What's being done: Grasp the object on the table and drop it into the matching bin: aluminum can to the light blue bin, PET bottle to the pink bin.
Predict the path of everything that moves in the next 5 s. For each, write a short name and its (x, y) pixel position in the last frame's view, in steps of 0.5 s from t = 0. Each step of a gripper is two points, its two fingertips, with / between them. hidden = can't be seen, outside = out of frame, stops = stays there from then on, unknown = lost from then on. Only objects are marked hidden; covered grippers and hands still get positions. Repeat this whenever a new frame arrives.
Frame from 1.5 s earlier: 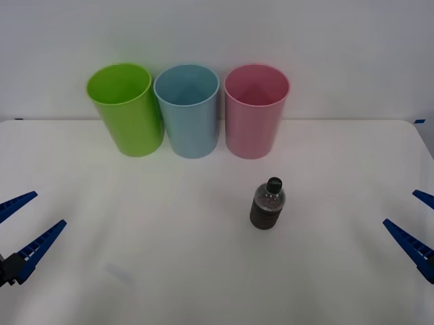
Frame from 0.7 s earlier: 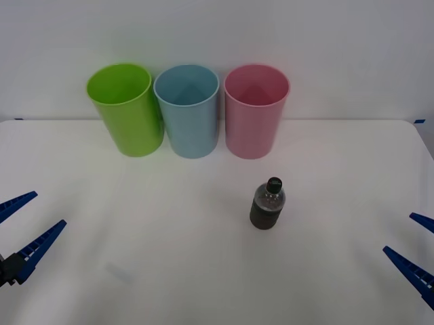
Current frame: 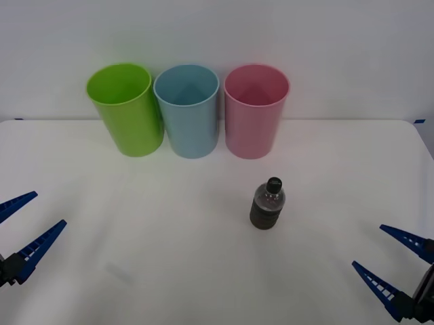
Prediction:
PET bottle with black cap: (267, 205) (267, 205) (267, 205) (267, 205) (267, 205) (267, 205) (267, 204) (271, 196) (282, 191) (302, 164) (314, 111)
right gripper: (380, 226)/(353, 263) (348, 214)/(320, 247) (316, 201)/(287, 231) (288, 190)/(258, 216) (275, 182)/(245, 209) (268, 182)/(243, 203) (264, 187)/(249, 200) (267, 180)/(254, 191) (277, 174)/(262, 186) (296, 149)/(278, 161) (307, 97)/(288, 107)

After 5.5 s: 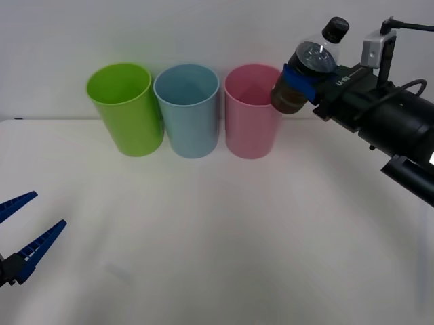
PET bottle with black cap: (307, 69) (286, 53) (267, 42) (263, 45) (250, 110) (248, 114) (251, 112) (253, 111) (252, 112) (250, 119) (249, 124)
right gripper: (302, 56)/(284, 66) (282, 40)/(266, 49) (264, 30)/(249, 38) (262, 28)/(245, 37) (275, 27)/(237, 40) (282, 33)/(242, 45) (306, 77)/(267, 98) (330, 121)/(292, 150) (363, 168)/(325, 205) (396, 207)/(359, 245) (422, 215)/(386, 252)

